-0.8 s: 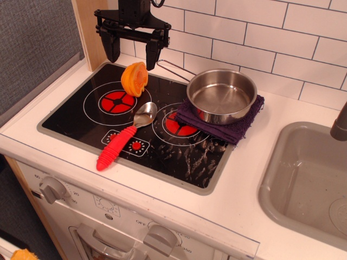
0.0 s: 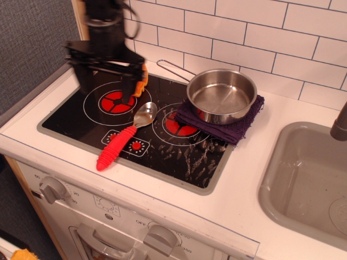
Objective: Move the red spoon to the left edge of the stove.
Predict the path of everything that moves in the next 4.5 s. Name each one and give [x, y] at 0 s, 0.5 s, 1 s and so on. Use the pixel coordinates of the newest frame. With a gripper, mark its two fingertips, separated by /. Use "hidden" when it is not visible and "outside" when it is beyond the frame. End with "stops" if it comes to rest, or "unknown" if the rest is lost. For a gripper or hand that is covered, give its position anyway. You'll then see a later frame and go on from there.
red-handled spoon: [127, 136] [126, 135] [122, 130] [117, 125] [113, 120] [92, 90] [74, 76] [72, 83] [80, 89] [82, 92]
orange toy fruit half: [134, 79] [134, 79] [134, 78] [134, 78] [134, 77] [122, 73] [127, 77] [135, 80] stops
black robot gripper: [87, 93]/[126, 103] [71, 131]/[111, 140] [76, 134]/[108, 143] [80, 138]/[106, 145] [84, 142]/[104, 147] [61, 109]/[82, 114] [45, 93]/[63, 99] [44, 100]/[63, 105] [51, 107]/[72, 113] [44, 103]/[75, 112]

